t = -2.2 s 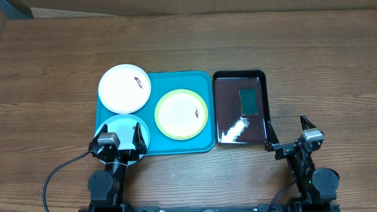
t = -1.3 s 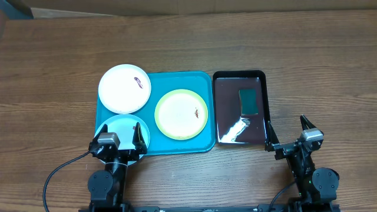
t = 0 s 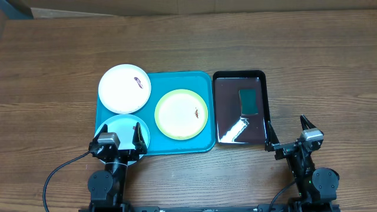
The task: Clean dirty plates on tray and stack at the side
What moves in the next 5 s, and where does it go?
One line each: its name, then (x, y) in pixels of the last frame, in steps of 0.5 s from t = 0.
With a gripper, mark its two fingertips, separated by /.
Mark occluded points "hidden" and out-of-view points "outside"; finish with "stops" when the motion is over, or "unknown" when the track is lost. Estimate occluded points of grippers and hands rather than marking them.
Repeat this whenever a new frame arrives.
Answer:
robot's left gripper: (107, 125)/(137, 123) (107, 125)/(137, 123) (99, 123)/(131, 121) (100, 114)/(135, 114) (135, 98)/(155, 99) (136, 114)/(150, 111) (132, 115)/(149, 110) (141, 116)/(156, 112) (148, 117)/(158, 114) (150, 115)/(160, 113) (153, 115)/(165, 113)

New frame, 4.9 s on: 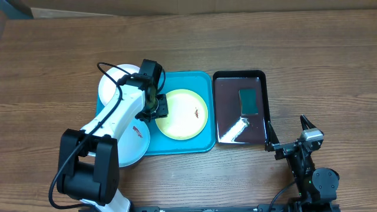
green sponge: (249, 102) (249, 102) (249, 102) (249, 102) (249, 102) (249, 102) (249, 102) (249, 102) (249, 102) (249, 99) (249, 93)
robot's left gripper: (152, 116)/(163, 113) (150, 114)/(162, 111) (147, 109)/(160, 106) (148, 112)/(156, 110) (145, 113)/(154, 110) stops
robot's right gripper: (269, 123)/(300, 116) (266, 123)/(298, 112) (272, 115)/(306, 102) (257, 95)/(274, 94) (245, 98)/(266, 98) (241, 99)/(262, 97) (239, 100)/(259, 99) (240, 105)/(258, 104) (241, 103)/(255, 103) (245, 103)/(251, 103) (252, 92)/(252, 92)

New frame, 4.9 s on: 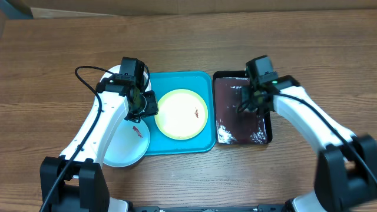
green sponge: (249, 98) (253, 72) (252, 62) (250, 54) (250, 59) (250, 61) (248, 68) (247, 78) (245, 85) (244, 90) (245, 95)
robot's left gripper: (145, 113)/(155, 110) (145, 113)/(155, 110) (145, 112)/(155, 109) (145, 112)/(155, 109) (145, 112)/(155, 109) (145, 112)/(155, 109) (145, 112)/(155, 109) (146, 111)/(154, 108) (148, 115)/(156, 113) (151, 118)/(157, 116) (156, 117)/(156, 117)
robot's right gripper: (251, 98)/(251, 98) (255, 76)/(255, 76) (254, 66)/(254, 66) (253, 60)/(253, 60) (253, 65)/(253, 65) (253, 67)/(253, 67) (253, 71)/(253, 71) (251, 80)/(251, 80) (246, 92)/(246, 92) (246, 92)/(246, 92) (249, 98)/(249, 98)

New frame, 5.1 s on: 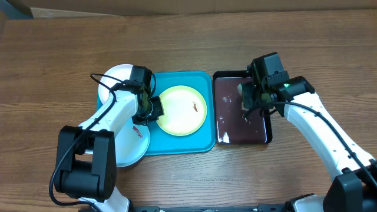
yellow-green plate: (181, 111) (181, 111) (183, 110) (184, 111) (184, 111) (184, 111) (183, 111) (183, 111) (184, 112) (184, 112) (186, 100)
green sponge: (246, 96) (246, 79) hidden hidden hidden hidden (187, 108) (229, 95) (245, 93) (246, 98) (249, 100)
robot's left gripper: (156, 117)/(156, 117) (156, 117)/(156, 117) (159, 117)/(159, 117) (159, 117)/(159, 117) (159, 117)/(159, 117) (158, 117)/(158, 117) (158, 118)/(158, 118) (155, 119)/(161, 117) (155, 119)/(161, 117) (159, 120)/(159, 120) (151, 104)/(151, 104)
robot's right gripper: (250, 97)/(250, 97) (248, 79)/(248, 79) (206, 86)/(206, 86) (201, 93)/(201, 93) (201, 101)/(201, 101) (196, 106)/(196, 106) (178, 105)/(178, 105) (237, 84)/(237, 84) (247, 99)/(247, 99) (248, 97)/(248, 97) (254, 94)/(254, 94)

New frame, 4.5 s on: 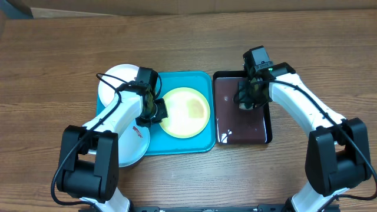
yellow-green plate: (184, 112) (186, 100) (187, 88) (197, 78) (209, 67) (216, 50) (223, 43) (227, 39) (229, 41) (247, 46) (272, 41)
green sponge: (246, 98) (249, 100) (253, 102) (254, 103) (254, 104) (254, 104) (254, 104) (256, 100) (271, 84) (303, 76) (305, 76)
robot's left gripper: (159, 120)/(159, 120) (151, 104)/(151, 104) (151, 84)/(151, 84) (176, 78)/(176, 78) (190, 66)/(190, 66) (194, 54)/(194, 54) (197, 47)/(197, 47) (205, 43)/(205, 43) (207, 44)/(207, 44) (228, 42)/(228, 42) (255, 36)/(255, 36)
robot's right gripper: (248, 97)/(248, 97) (254, 94)/(254, 94) (254, 99)/(254, 99) (254, 101)/(254, 101) (254, 101)/(254, 101) (254, 101)/(254, 101) (254, 101)/(254, 101) (252, 100)/(252, 100) (269, 82)/(269, 82) (307, 77)/(307, 77) (306, 76)/(306, 76)

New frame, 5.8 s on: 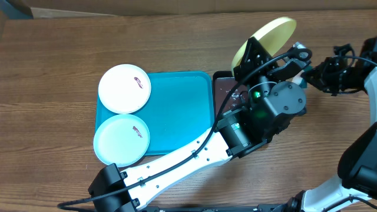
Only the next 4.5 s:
yellow-green plate: (264, 45) (223, 61) (165, 62) (85, 72) (59, 93) (61, 100) (71, 104) stops
green sponge: (301, 77) (263, 82) (235, 94) (229, 98) stops
robot's left gripper: (250, 39)/(250, 39) (201, 59)/(202, 59) (138, 65)/(138, 65) (53, 90)/(53, 90) (30, 112)/(30, 112) (46, 124)/(46, 123) (57, 113)/(68, 98) (89, 85)/(102, 78) (91, 84)/(102, 80) (96, 90)/(105, 87)
robot's right gripper: (300, 77)/(300, 77) (261, 82)/(261, 82) (234, 95)/(235, 95) (231, 98)/(231, 98) stops

